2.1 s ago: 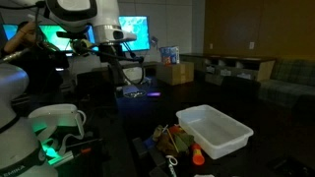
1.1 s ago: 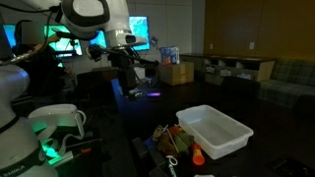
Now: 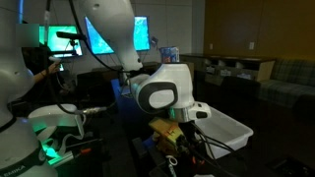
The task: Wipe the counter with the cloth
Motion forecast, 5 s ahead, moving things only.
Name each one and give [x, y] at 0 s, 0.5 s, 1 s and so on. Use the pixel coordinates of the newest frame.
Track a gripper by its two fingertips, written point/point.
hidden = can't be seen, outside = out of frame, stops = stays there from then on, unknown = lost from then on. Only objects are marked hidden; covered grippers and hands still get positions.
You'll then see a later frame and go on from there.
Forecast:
white cloth: [204, 175] hidden hidden hidden hidden hidden hidden hidden hidden [166, 174] [159, 169]
dark grey block: [139, 147] [139, 147] [139, 147] [139, 147] [139, 147] [139, 147] hidden hidden hidden [138, 146] [134, 141]
gripper: [198, 164]/[181, 151] outside outside outside outside outside outside outside outside outside [153, 172]/[152, 172]

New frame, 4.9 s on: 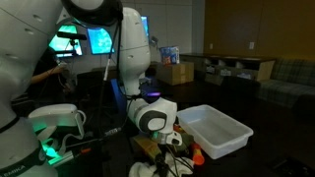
white cloth: [160, 170] [157, 165] [158, 166] [160, 172] [154, 175] [139, 171] [133, 164] [132, 155] [133, 145] [135, 136] [136, 132]
green and brown plush toy: [175, 140] [175, 137] [175, 136] [174, 136] [174, 136] [174, 136] [174, 136] [174, 136] [175, 136] [174, 134] [173, 133]
white-handled scissors: hidden hidden hidden hidden [168, 151] [168, 151] [168, 151] [168, 151] [167, 151] [161, 147] [159, 145]
white marker: hidden hidden hidden hidden hidden hidden hidden [159, 153] [158, 150] [156, 148] [155, 146]
dark grey block: [135, 143] [131, 138] [130, 138] [130, 138] [130, 138] hidden hidden hidden hidden hidden hidden
gripper: [154, 175]/[154, 175] [151, 163]/[151, 163] [155, 164]/[155, 164] outside outside [125, 174]/[125, 174] [124, 161]/[124, 161] [126, 149]/[126, 149] [129, 139]/[129, 139] [134, 127]/[134, 127] [136, 121]/[136, 121]

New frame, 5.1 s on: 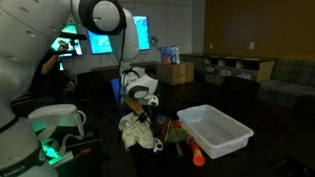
white cloth: [136, 131] [140, 133] [156, 141] [185, 151] [202, 163] [197, 175] [196, 174] [178, 164] [160, 154] [147, 145] [146, 138]
green and brown plush toy: [173, 133] [173, 133] [173, 133] [172, 132] [172, 132] [172, 132] hidden hidden hidden [173, 129] [172, 126]
gripper: [137, 120]/[137, 120] [144, 122]/[144, 122] [163, 130]/[163, 130] [189, 136]/[188, 136] [206, 161]/[206, 161] outside outside outside [142, 159]/[142, 159] [140, 145]/[140, 144] [138, 135]/[138, 135]

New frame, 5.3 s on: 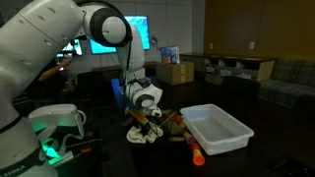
white cloth: [144, 134] [150, 149] [156, 164] [183, 171] [207, 175] [211, 175] [208, 171] [198, 165] [187, 153] [174, 142] [169, 134]
orange dough tub: [198, 157] [198, 157] [198, 157] [198, 157] hidden hidden hidden [198, 147] [196, 142] stops
green and brown plush toy: [171, 123] hidden hidden hidden hidden hidden [171, 123] [171, 123] [171, 123] [172, 121] [170, 115]
gripper: [137, 134]/[137, 133] [147, 143]/[147, 143] [149, 165]/[149, 165] outside outside outside outside [186, 164]/[186, 164] [173, 148]/[173, 148] [161, 137]/[161, 137] [160, 130]/[159, 130]

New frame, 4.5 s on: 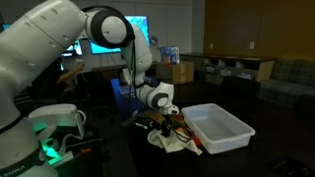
white cloth: [173, 141] [169, 133] [164, 129] [168, 133] [174, 146] [181, 161] [190, 165] [200, 169] [204, 167] [201, 160] [191, 148]
orange dough tub: [195, 141] [195, 141] [195, 141] [195, 141] [197, 142] [202, 147] hidden hidden hidden hidden [192, 133]
green and brown plush toy: [172, 121] [170, 114] [169, 112] [169, 112] [169, 112] hidden hidden hidden hidden hidden hidden
gripper: [161, 136]/[161, 136] [159, 129]/[159, 129] [155, 124]/[155, 124] [162, 129]/[162, 129] [169, 143]/[169, 143] [175, 159]/[175, 159] [184, 171]/[184, 171] [198, 175]/[198, 174] [203, 167]/[203, 167] [195, 155]/[195, 155] [181, 141]/[181, 141]

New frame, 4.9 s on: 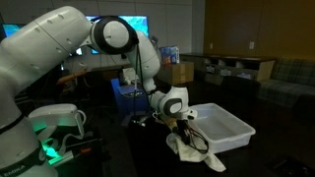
white cloth: [193, 150] [181, 138] [175, 133] [173, 131] [174, 139] [181, 150] [189, 153] [192, 149] [186, 141] [177, 132] [172, 127]
orange dough tub: [192, 134] [187, 126] [186, 126] [186, 126] [186, 127] [186, 128] hidden hidden hidden [183, 118] [183, 118]
gripper: [183, 142]/[183, 142] [173, 133]/[173, 133] [166, 128]/[166, 128] [162, 126]/[162, 126] [167, 133]/[167, 133] [173, 145]/[173, 145] [184, 149]/[184, 149] [190, 145]/[190, 145] [186, 138]/[186, 138] [173, 128]/[173, 128] [165, 122]/[165, 122]

